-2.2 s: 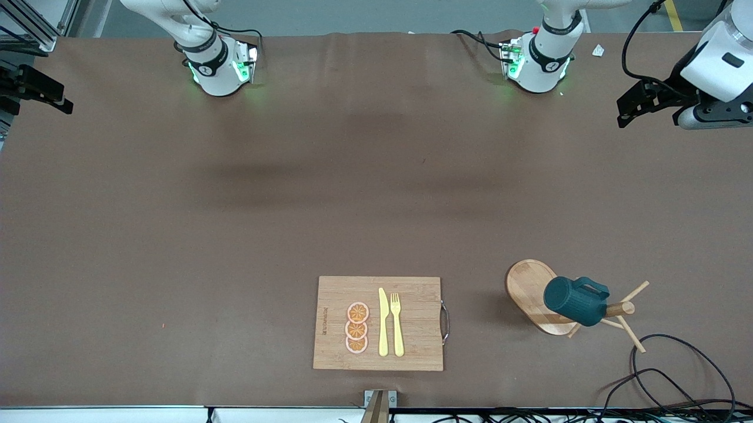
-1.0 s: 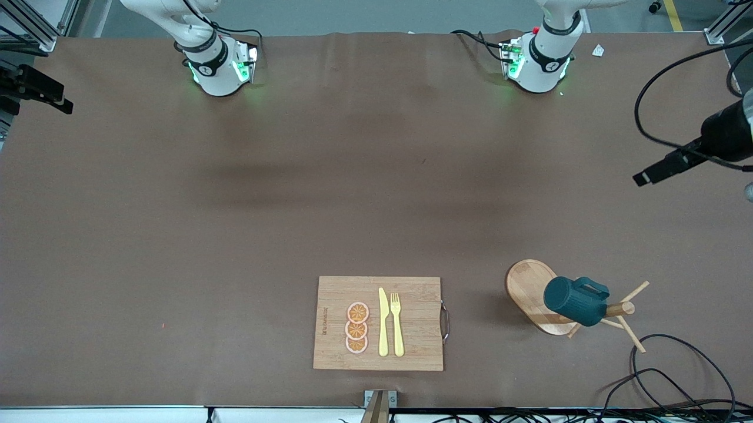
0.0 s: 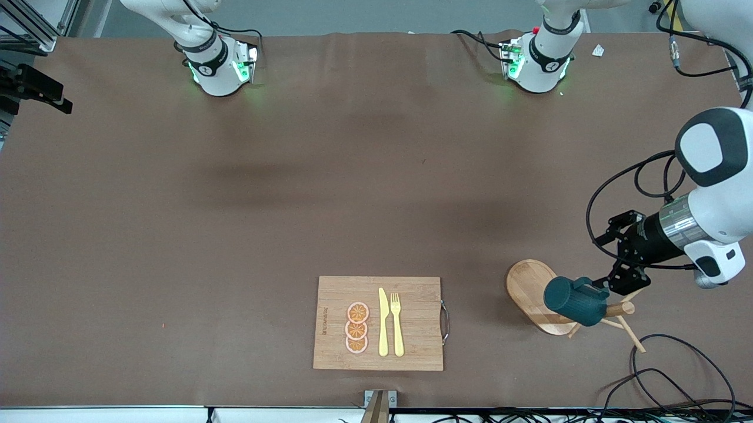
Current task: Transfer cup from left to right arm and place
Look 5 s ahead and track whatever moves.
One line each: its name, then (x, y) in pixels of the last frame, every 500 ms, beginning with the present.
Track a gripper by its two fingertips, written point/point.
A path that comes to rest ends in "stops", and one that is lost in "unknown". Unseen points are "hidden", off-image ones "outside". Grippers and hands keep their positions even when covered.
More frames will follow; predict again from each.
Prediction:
dark teal mug: (576, 300) (576, 300) (576, 300) (576, 300) (576, 300) (576, 300) (576, 300) (575, 301) (566, 298) (527, 282) (472, 259)
robot's left gripper: (596, 284)/(596, 245) (597, 304)/(589, 264) (587, 307)/(581, 269) (579, 310)/(572, 272) (576, 312)/(573, 275) (574, 314)/(574, 280) (573, 314)/(573, 283) (573, 316)/(572, 285) (571, 316)/(570, 283) (532, 304)/(533, 272) (455, 273)/(471, 247)

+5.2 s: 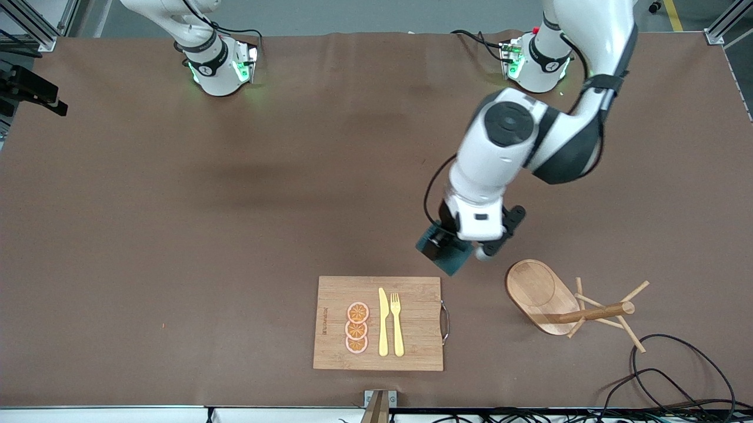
dark teal mug: (446, 248) (410, 229) (387, 211) (379, 202) (374, 199) (370, 203) stops
robot's left gripper: (431, 256)/(451, 233) (387, 228)/(412, 210) (369, 213)/(394, 199) (363, 205)/(388, 193) (361, 202)/(385, 192) (357, 208)/(382, 201) (350, 200)/(379, 192) (345, 168)/(373, 157) (340, 140)/(369, 126) (366, 146)/(394, 124) (403, 145)/(433, 119)
robot's right gripper: (15, 112)/(65, 111) (20, 128)/(69, 128) (25, 152)/(71, 153) (28, 170)/(72, 174) (50, 195)/(91, 198) (91, 203)/(129, 209) (128, 208)/(164, 217) (162, 208)/(196, 215) (218, 206)/(254, 207) (279, 203)/(313, 202) (321, 198)/(353, 198)

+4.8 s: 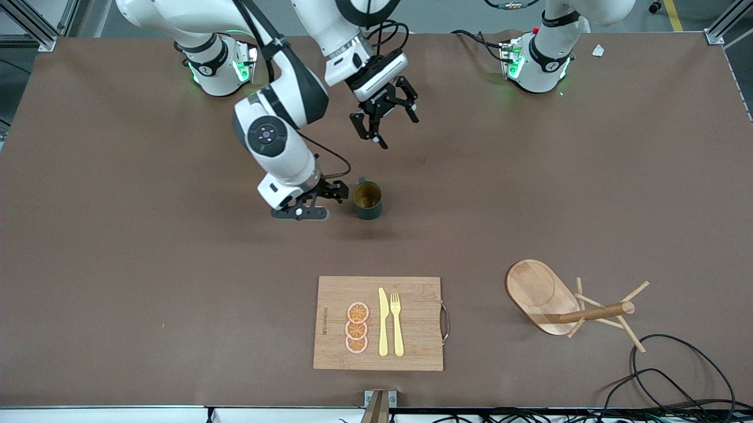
dark teal mug: (367, 200) (367, 200) (367, 200) (354, 204) (297, 214) (216, 222) (172, 221) (161, 220) (167, 221) (174, 222) (177, 222)
robot's left gripper: (386, 148)/(414, 124) (422, 142)/(455, 116) (477, 161)/(514, 134) (530, 183)/(569, 156) (569, 190)/(613, 168) (622, 172)/(673, 158) (652, 159)/(708, 153) (645, 153)/(700, 148) (633, 144)/(685, 141) (618, 142)/(669, 141) (620, 144)/(670, 143)
robot's right gripper: (304, 199)/(337, 200) (329, 199)/(360, 200) (341, 201)/(364, 201) (348, 207)/(349, 206) (285, 222)/(287, 221) (201, 233)/(202, 232) (154, 238)/(155, 236) (152, 231)/(152, 230) (170, 233)/(170, 232) (169, 236)/(171, 228) (150, 238)/(162, 208)

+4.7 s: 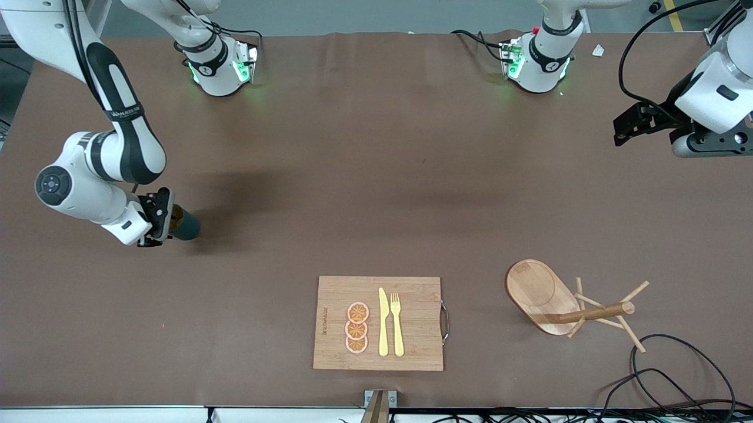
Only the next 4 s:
robot's left gripper: (617, 142)/(668, 141) (622, 147)/(673, 145) (627, 149)/(678, 146) (628, 149)/(679, 146) (623, 148)/(674, 146) (623, 151)/(675, 149) stops
robot's right gripper: (167, 236)/(170, 219) (137, 233)/(156, 203) (96, 225)/(126, 197) (75, 211)/(112, 193) (54, 181)/(95, 174) (18, 164)/(64, 160) (30, 156)/(74, 152) (36, 146)/(83, 146) (33, 126)/(82, 126)

